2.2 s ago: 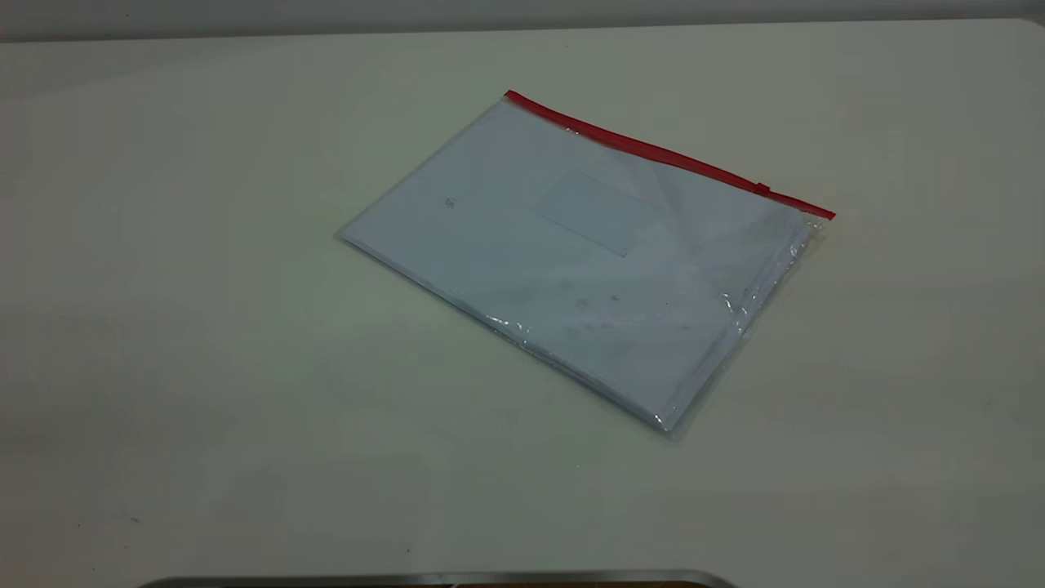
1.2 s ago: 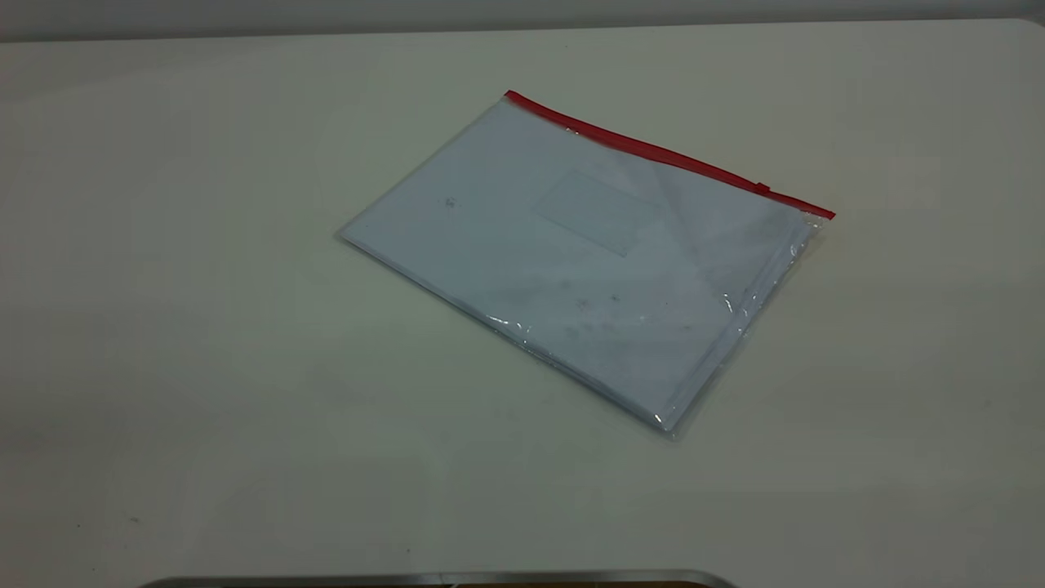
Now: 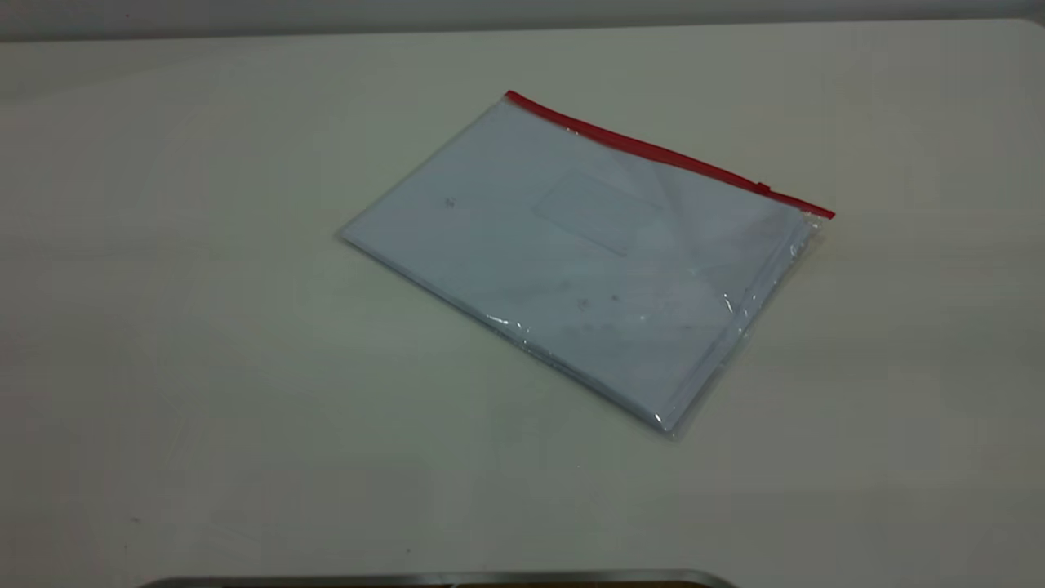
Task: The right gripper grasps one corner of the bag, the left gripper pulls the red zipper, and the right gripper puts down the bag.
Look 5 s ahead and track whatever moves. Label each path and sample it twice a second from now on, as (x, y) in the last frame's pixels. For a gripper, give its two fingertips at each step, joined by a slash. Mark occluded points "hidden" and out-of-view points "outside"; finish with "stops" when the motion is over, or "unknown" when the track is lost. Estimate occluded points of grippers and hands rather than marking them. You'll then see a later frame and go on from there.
clear document bag with red zipper: (588, 250) (588, 250) (588, 250) (588, 250) (588, 250) (588, 250) (588, 250) (587, 249) (584, 246) (575, 233) (526, 246)
robot's left gripper: outside outside outside outside/(191, 1) (160, 18)/(219, 26) (160, 18)/(219, 26) (160, 19)/(219, 27) (161, 19)/(219, 26) (163, 17)/(221, 24) (173, 5)/(225, 22) outside
robot's right gripper: outside outside outside (918, 136)/(988, 155) (812, 192)/(866, 207) (787, 229)/(834, 242) (797, 227)/(838, 242) (763, 215)/(796, 234) (738, 210)/(754, 220) (731, 186)/(733, 187) (682, 134)/(683, 134)

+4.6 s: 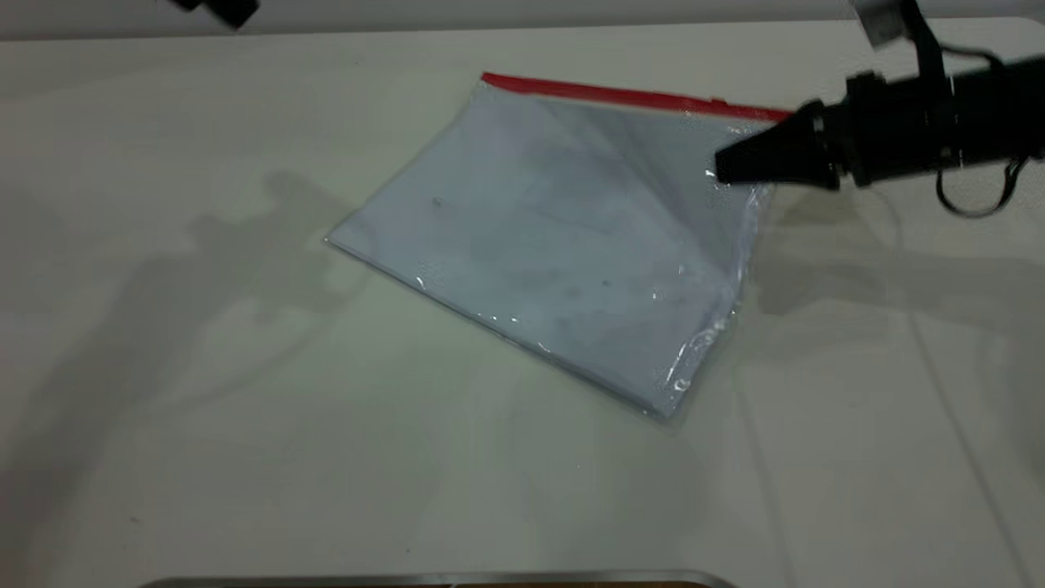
clear document bag with red zipper: (572, 229) (508, 252) (444, 276) (409, 289) (410, 289) (412, 288) (414, 288) (438, 278) (492, 255) (553, 224) (598, 225)
robot's left gripper: outside/(247, 10) outside/(411, 6) (486, 12)/(487, 43) (515, 40)/(504, 73) (525, 84)/(514, 117) (541, 86)/(529, 116) (536, 97)/(533, 105) (531, 103)/(529, 107) (536, 84)/(535, 88) (474, 85)/(474, 88) (424, 96)/(425, 99)
robot's right gripper: (723, 166)/(724, 167) (653, 131)/(654, 130) (568, 165)/(569, 164) (563, 166)/(563, 164) (562, 163)/(562, 161) (562, 162)/(562, 160) (562, 162)/(562, 160) (564, 156)/(564, 155) (640, 107)/(640, 106) (732, 59)/(733, 59) (760, 58)/(762, 58)

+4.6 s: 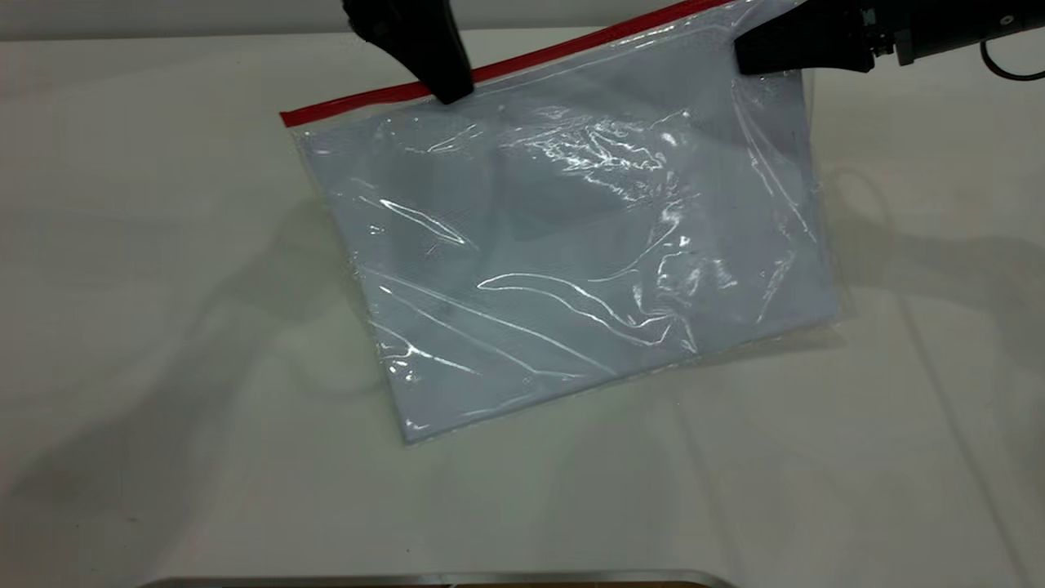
clear document bag with red zipper: (572, 214) (608, 230) (645, 246) (667, 256) stops
robot's left gripper: (457, 87)/(457, 90) (411, 98)/(411, 102) (399, 98)/(400, 102) (391, 69)/(413, 104) outside outside outside outside outside outside outside
robot's right gripper: (744, 53)/(745, 53) (772, 62)/(774, 62) (786, 61)/(791, 61) (801, 54)/(851, 53) outside outside outside outside outside outside outside

